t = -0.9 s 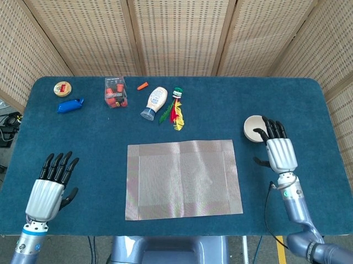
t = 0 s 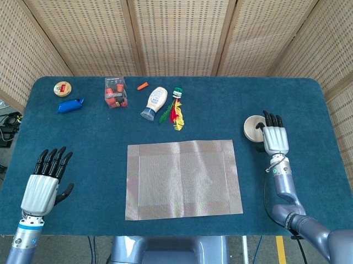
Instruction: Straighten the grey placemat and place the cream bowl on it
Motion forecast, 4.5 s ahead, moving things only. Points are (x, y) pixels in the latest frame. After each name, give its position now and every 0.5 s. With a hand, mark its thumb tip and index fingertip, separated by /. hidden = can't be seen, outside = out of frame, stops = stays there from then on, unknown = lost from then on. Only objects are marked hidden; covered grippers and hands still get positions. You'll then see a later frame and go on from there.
cream bowl: (257, 129) (257, 129) (257, 128) (258, 128) (260, 127) (245, 132) (212, 144) (188, 171) (186, 178) (181, 184)
left robot hand: (72, 184)/(72, 153) (73, 185)/(72, 155) (74, 185)/(74, 156) (75, 186)/(75, 157) (76, 186)/(76, 158) (74, 187)/(75, 158) (72, 188)/(71, 160) (71, 189)/(72, 160) (72, 190)/(74, 161) (73, 191)/(74, 162)
right robot hand: (257, 148)/(256, 128) (261, 146)/(262, 132) (258, 144)/(259, 136) (256, 143)/(258, 138) (255, 143)/(258, 139) (242, 148)/(244, 144) (212, 161)/(213, 157) (192, 188)/(190, 183) (192, 194)/(190, 188) (192, 197)/(187, 188)

